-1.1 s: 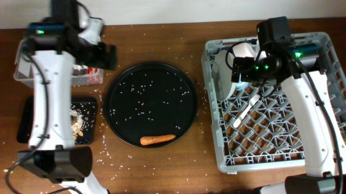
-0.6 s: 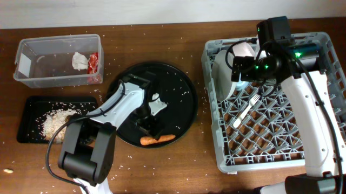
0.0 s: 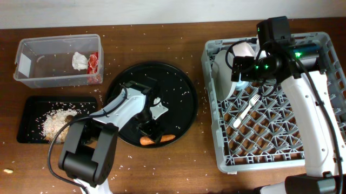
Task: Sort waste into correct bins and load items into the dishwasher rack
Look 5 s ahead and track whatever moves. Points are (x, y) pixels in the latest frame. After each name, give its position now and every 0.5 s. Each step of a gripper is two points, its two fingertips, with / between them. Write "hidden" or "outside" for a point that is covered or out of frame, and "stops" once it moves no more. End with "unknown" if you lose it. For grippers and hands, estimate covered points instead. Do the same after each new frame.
orange carrot: (157, 140) (148, 113) (138, 108) (70, 104) (82, 122) stops
round black tray: (150, 104) (146, 86) stops
robot's left gripper: (141, 132)/(159, 142) (135, 107)/(149, 115) (144, 108)/(148, 110) (68, 110)/(73, 108) (61, 112)/(81, 101) (54, 86)/(77, 70) (54, 86)/(78, 69) (54, 86)/(78, 70) (53, 76)/(78, 62) (83, 116)/(113, 118) (81, 124)/(111, 123)
robot's right gripper: (235, 73)/(265, 76) (235, 74)/(266, 77) (236, 75)/(266, 78) (237, 75)/(268, 78) (238, 75)/(267, 78) (271, 91)/(312, 91) (258, 107)/(290, 108) (243, 118)/(271, 116) stops

